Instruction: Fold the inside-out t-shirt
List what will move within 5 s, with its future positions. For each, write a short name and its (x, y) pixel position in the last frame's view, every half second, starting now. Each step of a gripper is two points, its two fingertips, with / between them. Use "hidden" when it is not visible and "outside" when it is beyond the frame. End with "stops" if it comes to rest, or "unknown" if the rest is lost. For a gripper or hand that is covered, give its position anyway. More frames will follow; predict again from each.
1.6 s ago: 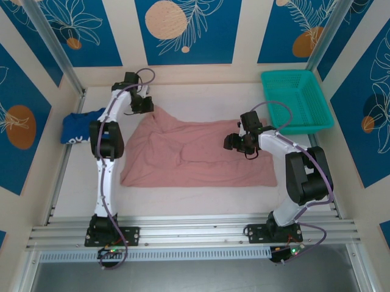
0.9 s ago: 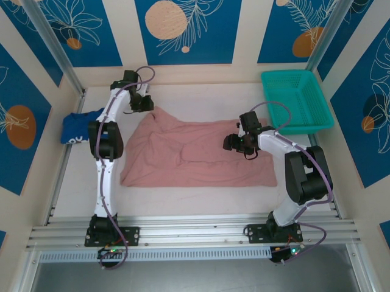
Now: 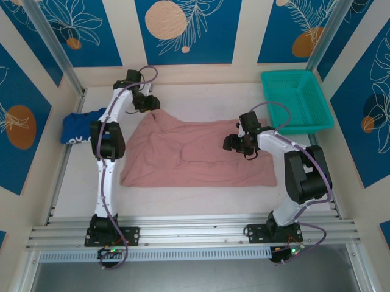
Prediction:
robot's left gripper: (153, 110)/(160, 109) (154, 115)/(161, 114) (155, 114)/(160, 113) (154, 117)/(159, 116) (157, 117)/(157, 117) (157, 111)/(157, 111) stops
robot's right gripper: (226, 147)/(239, 149) (226, 147)/(239, 149) (226, 147)/(239, 149) (226, 147)/(239, 149) (226, 147)/(239, 150) (226, 147)/(239, 150) (231, 139)/(244, 142) (246, 115)/(258, 117) (247, 119)/(259, 120) stops

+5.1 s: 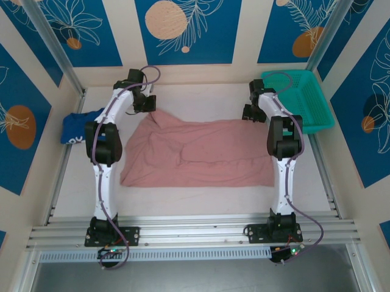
robot's left gripper: (155, 110)/(155, 110) (154, 112)/(154, 112) (149, 106)/(149, 106) (148, 108)/(148, 108) (148, 108)/(148, 108) (148, 108)/(148, 108) (149, 107)/(149, 107) (149, 107)/(149, 107) (150, 109)/(150, 109) (148, 109)/(148, 109) (145, 125)/(145, 125)
robot's right gripper: (247, 119)/(257, 120) (250, 119)/(254, 120) (254, 117)/(259, 117) (255, 117)/(263, 117) (255, 119)/(264, 119) (258, 118)/(261, 118) (259, 118)/(260, 118) (261, 115)/(262, 115) (259, 116)/(259, 116) (260, 116)/(260, 116) (267, 128)/(267, 127)

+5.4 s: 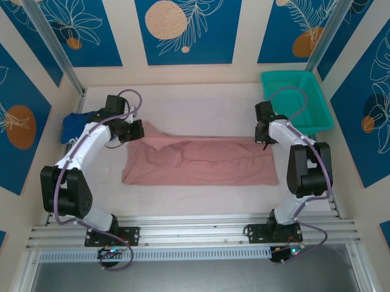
robot's left gripper: (142, 135)/(142, 135) (142, 149)/(142, 149) (142, 155)/(142, 155) (144, 154)/(144, 154) (144, 154)/(144, 154) (144, 154)/(144, 154) (144, 156)/(144, 156) (136, 158)/(147, 154) (134, 160)/(146, 155) (136, 155)/(148, 151) (142, 160)/(153, 157)
robot's right gripper: (270, 139)/(270, 139) (266, 148)/(266, 148) (231, 146)/(240, 145) (168, 164)/(180, 153) (151, 165)/(161, 149) (150, 156)/(159, 144) (159, 155)/(161, 152) (169, 165)/(170, 163) (167, 166)/(171, 160) (167, 170)/(172, 161) (167, 162)/(169, 160)

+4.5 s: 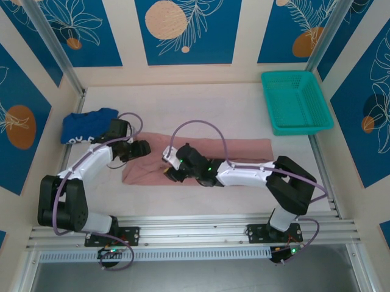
pink t-shirt: (198, 161) (198, 161) (198, 161) (198, 161) (199, 161) (200, 161) (192, 163) (161, 161) (149, 160) (156, 160) (175, 160)
robot's left gripper: (136, 155)/(148, 151) (142, 160)/(153, 156) (135, 164)/(148, 160) (126, 156)/(146, 152) (137, 157)/(156, 156) (150, 158)/(154, 158) (148, 161)/(148, 161) (104, 148)/(104, 148) (97, 141)/(97, 141) (113, 141)/(113, 141) (177, 145)/(180, 146)
robot's right gripper: (167, 170)/(172, 162) (166, 162)/(169, 160) (175, 172)/(179, 169) (175, 163)/(183, 158) (179, 167)/(187, 162) (179, 167)/(187, 163) (189, 155)/(197, 151) (207, 146)/(216, 146) (196, 156)/(202, 156) (196, 157)/(202, 157) (206, 146)/(214, 147)

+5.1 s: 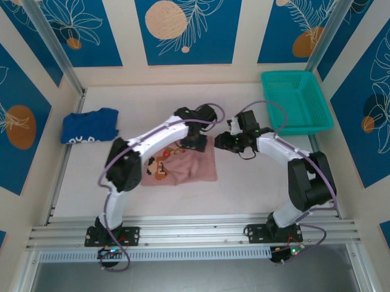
pink t-shirt: (179, 160) (179, 160) (180, 161) (181, 161) (184, 160) (186, 159) (195, 159) (198, 160) stops
robot's left gripper: (190, 147)/(199, 149) (170, 148)/(191, 149) (172, 170)/(183, 169) (195, 168)/(195, 168) (221, 169)/(232, 175) (158, 147)/(171, 145) (157, 167)/(170, 165) (177, 169)/(191, 171) (168, 166)/(181, 165) (169, 165)/(183, 165) (165, 141)/(180, 139)
robot's right gripper: (215, 145)/(222, 147) (213, 146)/(223, 149) (206, 145)/(212, 147) (207, 132)/(209, 132) (216, 126)/(222, 128) (211, 131)/(220, 134) (208, 125)/(210, 125) (212, 122)/(222, 123) (214, 156)/(222, 158) (209, 131)/(220, 133) (215, 131)/(229, 133)

